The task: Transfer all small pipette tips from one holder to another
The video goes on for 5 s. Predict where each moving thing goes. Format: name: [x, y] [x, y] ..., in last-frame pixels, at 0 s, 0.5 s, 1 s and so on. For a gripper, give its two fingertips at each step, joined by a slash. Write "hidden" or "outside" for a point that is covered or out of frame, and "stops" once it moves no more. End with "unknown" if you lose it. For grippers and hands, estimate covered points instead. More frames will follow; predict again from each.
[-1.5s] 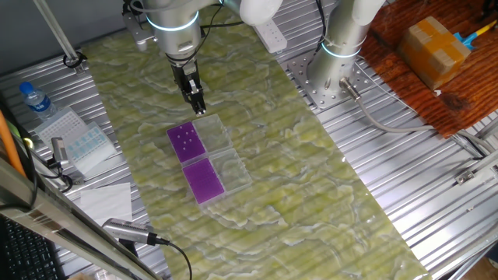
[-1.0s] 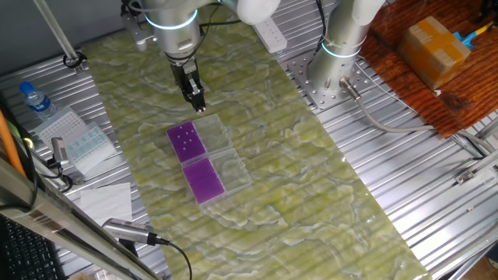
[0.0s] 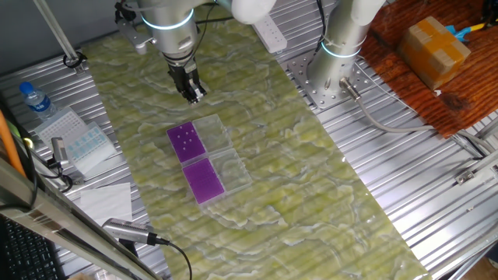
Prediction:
gripper: [194, 105]/[191, 102] [193, 104]/[193, 104] [191, 108]/[191, 108] [186, 120]/[186, 120] [187, 128]/[187, 128] [190, 131]/[190, 131] [191, 130]/[191, 130] [193, 132]/[191, 129] stops

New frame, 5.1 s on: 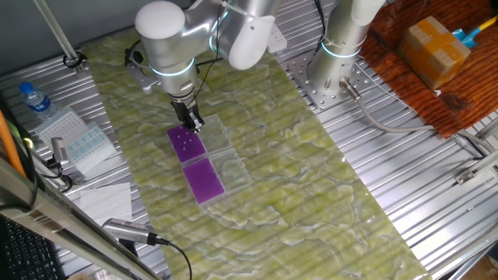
small clear pipette tip: [191, 132] [187, 132] [183, 131] [180, 131] [178, 134] [176, 137] [177, 142] [185, 148] [193, 154] [201, 157] [201, 158]
gripper: [195, 133]/[191, 129] [193, 131]/[193, 130] [189, 125]/[188, 125] [178, 134]/[177, 134] [176, 139]/[176, 138] [175, 138]/[175, 138] [175, 138]/[175, 137] [183, 145]/[182, 145] [191, 154]/[191, 153] [196, 157]/[196, 156] [197, 156]/[196, 156]

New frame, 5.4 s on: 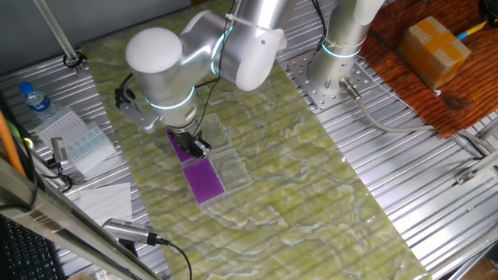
blue and yellow toy shovel: [468, 33] [468, 33] [468, 32] [467, 31] [466, 31] [465, 31] [465, 31] [465, 31] [462, 30] [461, 27] [460, 24]
gripper: [197, 156]/[196, 156] [200, 161]/[200, 161] [202, 161]/[202, 160] [202, 160]/[202, 160] [203, 159]/[203, 159] [204, 159]/[203, 159] [204, 160]/[204, 160] [206, 162]/[200, 158] [195, 155]/[187, 150] [187, 149]/[181, 146] [187, 149]/[181, 147]

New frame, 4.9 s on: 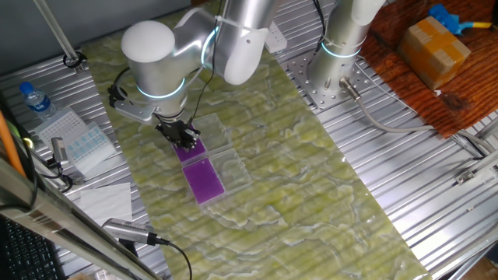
small clear pipette tip: [185, 148] [185, 148] [185, 148] [185, 148] [185, 148] [185, 148] [185, 148] [183, 145] [188, 152] [196, 160] [204, 168]
blue and yellow toy shovel: [460, 25] [462, 23] [464, 24] [464, 26] [463, 30] [460, 33] [457, 33] [458, 36] [459, 38] [459, 41] [457, 44]
gripper: [187, 149]/[181, 146] [187, 150]/[181, 148] [188, 150]/[182, 148] [188, 150]/[182, 148] [188, 150]/[182, 148] [188, 150]/[182, 148] [188, 150]/[182, 148] [181, 146]/[180, 146] [182, 145]/[181, 144] [193, 161]/[192, 161] [203, 170]/[202, 169]

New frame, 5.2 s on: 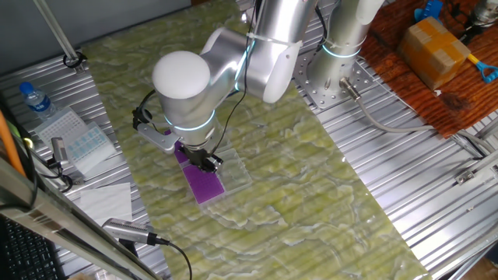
gripper: [204, 169]/[204, 169] [204, 170]/[204, 169] [205, 169]/[204, 169] [205, 170]/[204, 169] [204, 169]/[203, 168] [201, 156]/[190, 150] [193, 143]/[187, 140] stops

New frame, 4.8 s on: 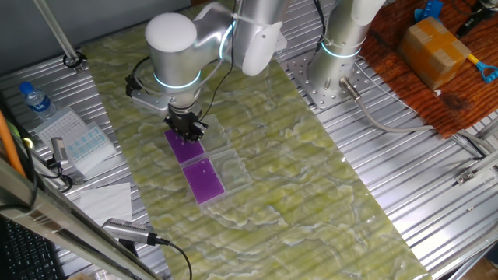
small clear pipette tip: [188, 142] [188, 140] [195, 152] [201, 165] [209, 176] [210, 178] stops
gripper: [192, 142]/[186, 140] [188, 140]/[187, 140] [186, 136]/[186, 136] [195, 160]/[194, 159] [205, 175]/[204, 174] [206, 176]/[205, 175] [206, 176]/[205, 176] [206, 177]/[205, 176] [207, 179]/[206, 178] [207, 178]/[206, 178] [204, 167]/[195, 162]

